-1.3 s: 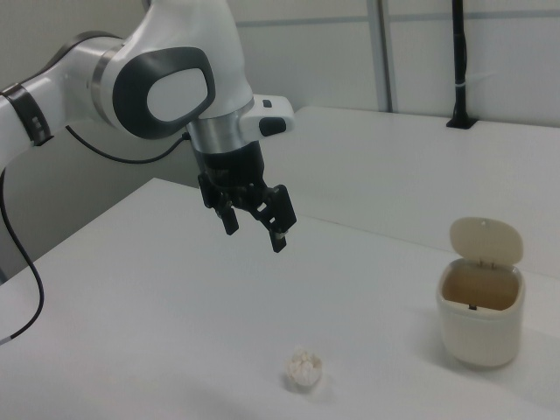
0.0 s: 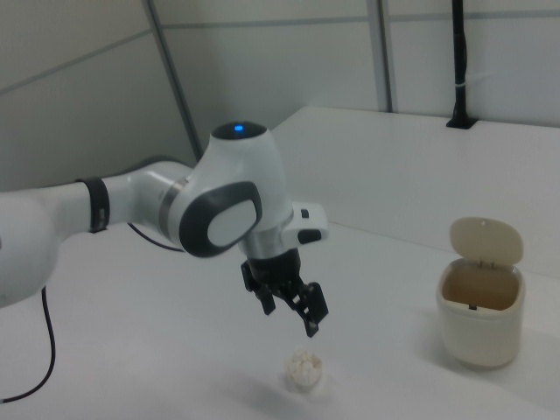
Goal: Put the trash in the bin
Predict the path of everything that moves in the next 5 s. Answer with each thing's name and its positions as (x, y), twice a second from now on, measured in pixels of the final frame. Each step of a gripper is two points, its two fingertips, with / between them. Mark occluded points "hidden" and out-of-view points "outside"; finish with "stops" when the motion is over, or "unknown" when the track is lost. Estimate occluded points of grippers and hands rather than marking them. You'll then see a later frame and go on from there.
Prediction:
crumpled white paper ball: (304, 368) (304, 368) (303, 368) (313, 352) (332, 322) (380, 293) (436, 263) hidden hidden hidden hidden
gripper: (313, 331)/(273, 312) (322, 355)/(286, 337) (319, 373)/(286, 358) (321, 380)/(299, 371) (339, 338)/(330, 334) (379, 286)/(373, 281) (445, 269)/(439, 262) (472, 283)/(465, 273) (480, 275)/(457, 243) (429, 268)/(405, 233) (327, 274)/(296, 248)

